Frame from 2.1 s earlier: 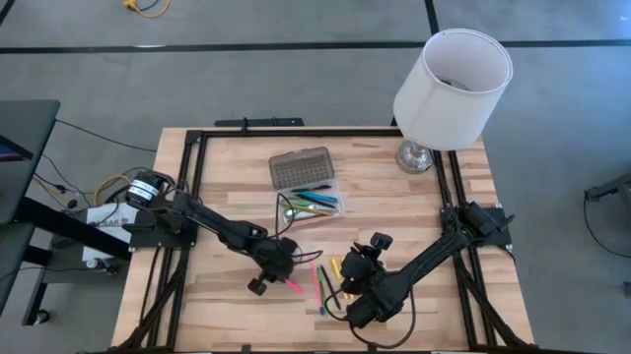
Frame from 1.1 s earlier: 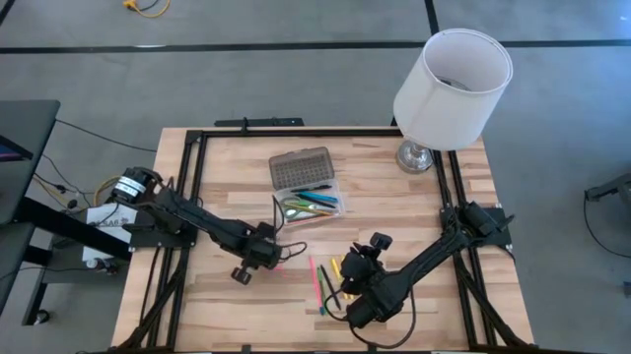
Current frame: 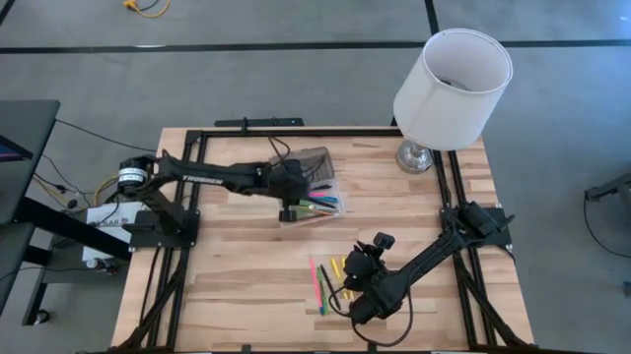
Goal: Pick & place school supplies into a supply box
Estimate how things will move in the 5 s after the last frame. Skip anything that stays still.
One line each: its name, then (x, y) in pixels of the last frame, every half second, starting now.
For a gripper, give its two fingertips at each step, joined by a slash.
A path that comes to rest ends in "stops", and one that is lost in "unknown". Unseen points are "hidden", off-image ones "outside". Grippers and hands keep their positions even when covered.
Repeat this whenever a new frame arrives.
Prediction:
yellow marker: (347, 277) (347, 277) (347, 277) (347, 277) (347, 277) (347, 277) (354, 276) (352, 279) (357, 279) (360, 276) (364, 267)
robot's left gripper: (306, 194)/(306, 197) (305, 190)/(304, 197) (287, 220)/(284, 227) (266, 236)/(264, 243) (257, 226)/(256, 233) stops
robot's right gripper: (355, 246)/(357, 242) (354, 246)/(357, 243) (353, 247)/(355, 244) (341, 250)/(343, 247) (337, 256)/(340, 253) (339, 259)/(342, 256) (337, 263)/(343, 256) (339, 269)/(345, 261) (353, 279)/(358, 272) (354, 274)/(356, 271) (362, 269)/(363, 267)

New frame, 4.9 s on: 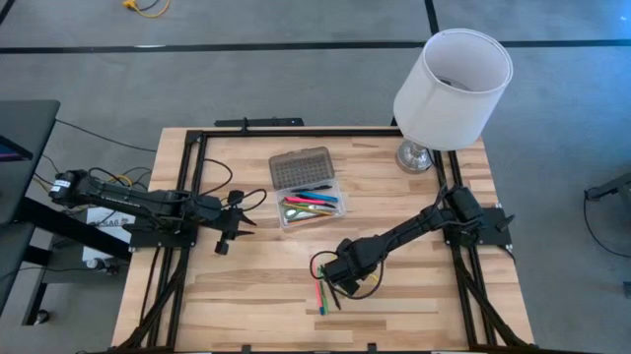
yellow marker: (364, 267) (364, 267) (364, 267) (364, 267) (364, 267) (364, 267) (364, 267) (357, 271) (348, 265) (350, 235) (334, 217)
robot's right gripper: (363, 268)/(364, 267) (364, 268)/(364, 267) (362, 270)/(363, 268) (363, 271)/(365, 269) (366, 272)/(367, 271) (365, 273)/(367, 271) (365, 273)/(367, 271) (365, 270)/(365, 268) (355, 254)/(356, 252) (346, 233)/(346, 231) (335, 217)/(336, 216)

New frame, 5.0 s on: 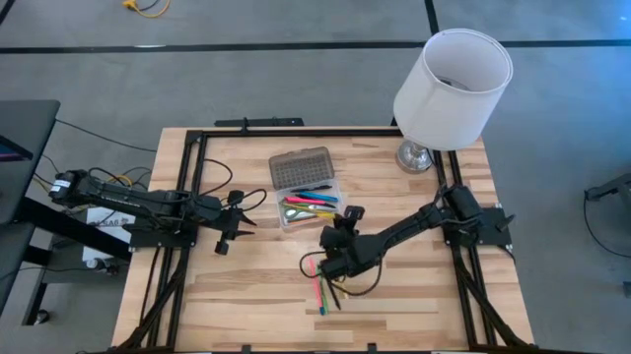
yellow marker: (334, 217) (314, 193) stops
robot's left gripper: (257, 226)/(255, 233) (255, 226)/(254, 233) (254, 227)/(252, 234) (254, 226)/(253, 233) (255, 225)/(254, 232) (263, 226)/(261, 233) (280, 256)/(276, 262) (310, 277)/(305, 281) (319, 282)/(314, 286) (313, 279)/(309, 283) (308, 279)/(307, 280)
robot's right gripper: (335, 217)/(336, 216) (312, 194)/(312, 192) (311, 190)/(312, 188) (311, 193)/(312, 189) (309, 203)/(310, 195) (327, 230)/(329, 222) (346, 253)/(349, 246) (345, 255)/(349, 247) (350, 257)/(354, 250) stops

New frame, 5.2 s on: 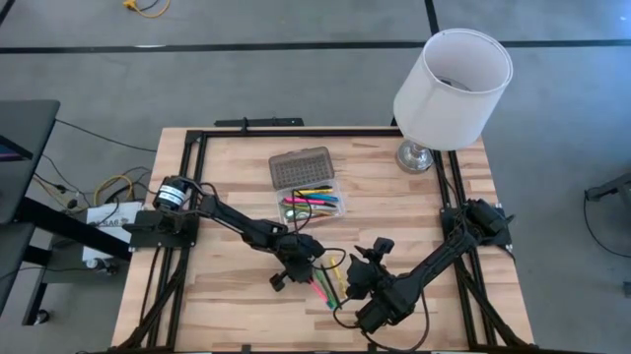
pink pencil with blue eraser: (314, 284) (314, 284) (286, 267) (273, 258) (273, 258) (273, 258) (273, 258) (273, 257) (274, 256) (274, 255) (280, 249)
robot's left gripper: (306, 278)/(305, 280) (306, 278)/(305, 279) (282, 264)/(281, 265) (268, 256)/(266, 257) (273, 255)/(268, 261) (281, 256)/(277, 262) (277, 256)/(273, 261) (275, 257)/(274, 259) (276, 255)/(275, 256) (278, 253)/(278, 254) (285, 244)/(284, 245)

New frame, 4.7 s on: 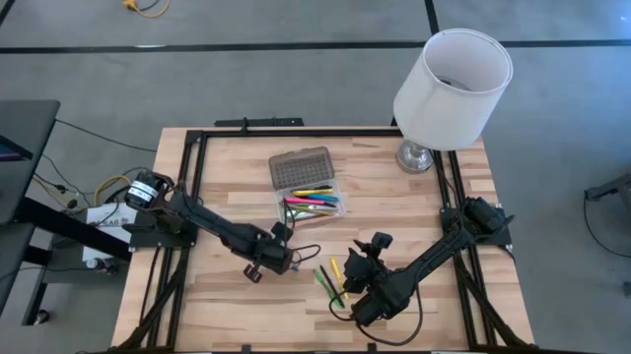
pink pencil with blue eraser: (275, 254) (282, 246) (285, 243) (298, 226) (307, 202) stops
robot's left gripper: (279, 252)/(279, 253) (287, 243)/(286, 244) (288, 244)/(287, 245) (300, 226)/(300, 227) (316, 198)/(316, 200) (313, 193)/(313, 194) (311, 191)/(311, 197) (312, 192)/(311, 200) (301, 211)/(299, 217) (277, 227)/(277, 228) (264, 222)/(262, 227)

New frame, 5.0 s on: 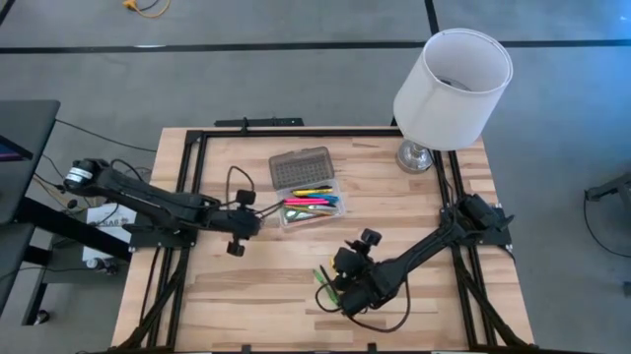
robot's right gripper: (341, 247)/(345, 241) (332, 256)/(336, 249) (334, 267)/(338, 260) (334, 274)/(338, 267) (334, 278)/(340, 268) (334, 280)/(341, 270) (337, 276)/(343, 268) (340, 275)/(345, 269) (346, 270)/(348, 267) (347, 267)/(348, 266) (344, 260)/(345, 259)

